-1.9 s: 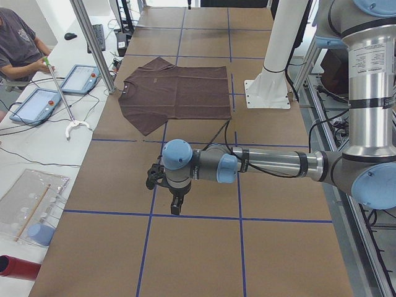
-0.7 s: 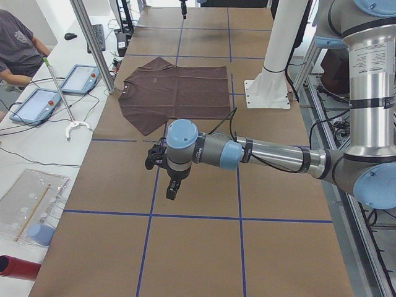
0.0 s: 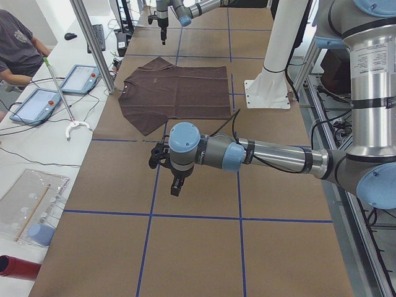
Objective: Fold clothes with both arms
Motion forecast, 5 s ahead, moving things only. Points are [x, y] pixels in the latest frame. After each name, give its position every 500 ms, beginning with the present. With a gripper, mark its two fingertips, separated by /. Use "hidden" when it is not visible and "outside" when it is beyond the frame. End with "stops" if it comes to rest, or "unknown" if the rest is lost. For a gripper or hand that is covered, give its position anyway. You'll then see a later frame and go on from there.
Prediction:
robot's left gripper: [177, 191]/[185, 171] [177, 191]/[185, 170] [178, 190]/[186, 170] [179, 189]/[186, 168] [179, 189]/[187, 168] [180, 190]/[187, 169] [179, 189]/[187, 168] [179, 188]/[187, 168] [180, 188]/[188, 167] [180, 187]/[188, 166] [170, 172]/[179, 153]
robot's right gripper: [165, 45]/[166, 39] [160, 55]/[163, 49] [158, 57]/[161, 53] [158, 58]/[160, 55] [158, 59]/[160, 56] [159, 58]/[159, 58] [157, 60]/[157, 60] [156, 71]/[156, 71] [153, 73]/[153, 72] [152, 72]/[152, 72] [148, 67]/[152, 61]

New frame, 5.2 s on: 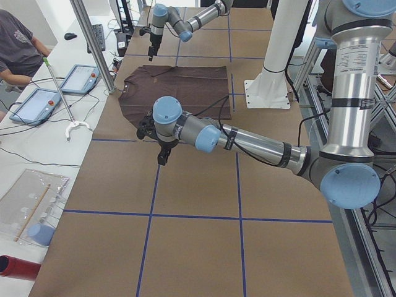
robot's left gripper: [165, 162]/[173, 143] [155, 140]/[158, 124] [150, 136]/[150, 124] [147, 132]/[147, 121] [146, 134]/[146, 124] [145, 135]/[145, 128] [145, 133]/[145, 131] [143, 120]/[143, 120] [147, 108]/[147, 108] [151, 104]/[151, 104] [150, 104]/[150, 104]
robot's right gripper: [151, 61]/[156, 56] [168, 50]/[172, 47] [180, 45]/[183, 42] stops

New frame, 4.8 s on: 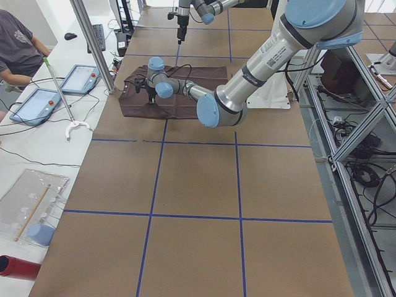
robot's left gripper: [151, 104]/[151, 104] [148, 104]/[148, 104] [149, 104]/[149, 99] [168, 97]/[167, 87] [185, 94]/[184, 84] [186, 95]/[185, 85] [187, 96]/[185, 86] [187, 97]/[185, 87] [187, 98]/[185, 88] [194, 96]/[191, 86] [217, 107]/[213, 98]
robot's right gripper: [180, 45]/[184, 42] [180, 45]/[183, 42] [180, 45]/[183, 42] [192, 52]/[197, 49] [217, 63]/[223, 60] [225, 68]/[230, 65] [224, 68]/[228, 65] [223, 69]/[227, 66] stops

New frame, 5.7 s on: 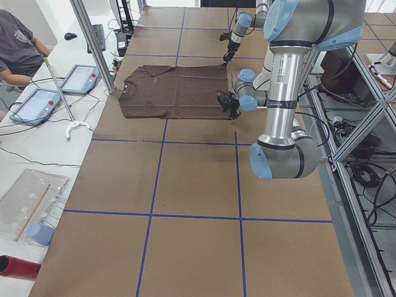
brown T-shirt: [175, 93] [175, 93] [175, 93] [175, 93] [175, 92] [182, 91] [189, 91] [185, 91] [178, 92] [170, 93] [169, 93]
robot's left gripper: [229, 119]/[224, 112] [231, 121]/[227, 115] [232, 120]/[228, 116] [230, 117]/[230, 117] [230, 114]/[230, 114] [239, 107]/[239, 107] [247, 96]/[247, 96] [222, 87]/[221, 87] [183, 97]/[183, 97] [161, 108]/[161, 108] [154, 112]/[154, 112]
robot's right gripper: [225, 66]/[225, 66] [225, 66]/[225, 66] [225, 66]/[225, 66] [225, 66]/[225, 66] [225, 66]/[225, 66] [231, 64]/[231, 64] [236, 54]/[236, 54] [216, 52]/[217, 52] [188, 52]/[188, 52] [168, 55]/[169, 55] [160, 60]/[160, 60]

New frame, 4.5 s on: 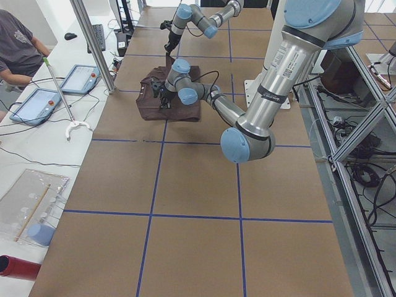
robot's left gripper: [161, 108]/[161, 108] [154, 112]/[154, 112] [151, 112]/[151, 111] [150, 112]/[150, 112] [148, 110]/[147, 107] stops
robot's right gripper: [168, 55]/[169, 55] [160, 60]/[160, 60] [158, 63]/[158, 63] [158, 63]/[158, 63] [160, 62]/[162, 61] [176, 62]/[180, 60] [188, 65]/[192, 63] [192, 67]/[196, 65] [193, 69]/[197, 66] [195, 68]/[195, 68] [200, 64]/[200, 64]

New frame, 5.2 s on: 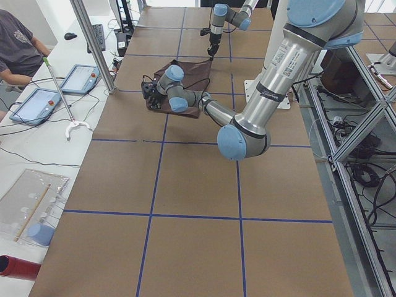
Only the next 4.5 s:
brown T-shirt: [180, 87] [199, 84] [218, 80] [219, 80] [218, 80] [218, 80] [217, 81] [216, 81] [210, 84] [198, 90]
robot's left gripper: [150, 107]/[149, 103] [158, 101]/[157, 97] [179, 99]/[177, 94] [205, 106]/[202, 101] [214, 109]/[211, 104] [220, 110]/[216, 106] [219, 109]/[218, 107] [215, 106]/[215, 106] [203, 106]/[203, 106] [173, 104]/[173, 104]
robot's right gripper: [211, 61]/[211, 61] [245, 57]/[245, 57] [253, 61]/[254, 58] [232, 56]/[237, 51] [221, 53]/[227, 49] [219, 54]/[225, 50] [219, 53]/[225, 50] [219, 53]/[225, 49] [218, 52]/[225, 49] [215, 50]/[222, 47]

